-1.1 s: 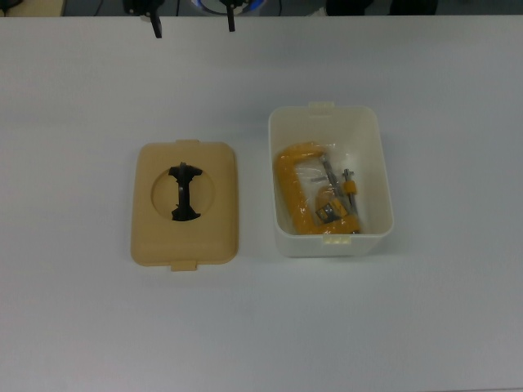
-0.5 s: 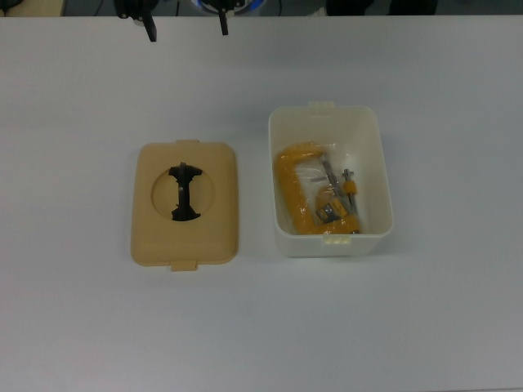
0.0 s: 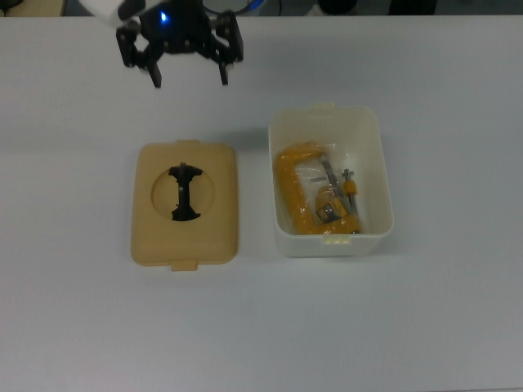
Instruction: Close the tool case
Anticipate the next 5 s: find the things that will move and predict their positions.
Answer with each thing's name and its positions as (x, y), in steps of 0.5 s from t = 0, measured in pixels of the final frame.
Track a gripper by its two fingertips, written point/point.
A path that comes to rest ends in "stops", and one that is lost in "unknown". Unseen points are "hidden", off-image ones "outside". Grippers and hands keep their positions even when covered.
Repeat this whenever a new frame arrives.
tan case lid with black handle: (186, 203) (186, 203) (186, 203) (186, 203) (186, 203) (187, 203) (189, 203) (177, 201) (171, 178) (200, 161) (244, 157)
gripper: (161, 83)/(222, 80) (165, 127)/(221, 127) (162, 157)/(215, 158) (153, 172)/(204, 174) (150, 175)/(199, 179) (172, 181)/(204, 184) (189, 183)/(195, 184) (172, 182)/(178, 183) (167, 150)/(173, 151) (189, 128)/(196, 129) (245, 125)/(252, 126)

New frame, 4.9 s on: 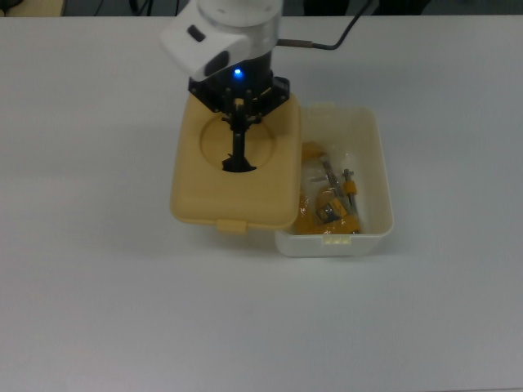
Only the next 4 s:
tan case lid with black handle: (238, 158) (283, 150) (303, 155) (317, 157) (327, 156) (330, 156) stops
gripper: (237, 126)/(243, 127) (284, 119)/(291, 120) (308, 127)/(315, 128) (319, 128)/(326, 129) (334, 130)/(340, 130) (324, 127)/(351, 132) (298, 114)/(353, 123) (253, 64)/(314, 72) (164, 24)/(229, 33)

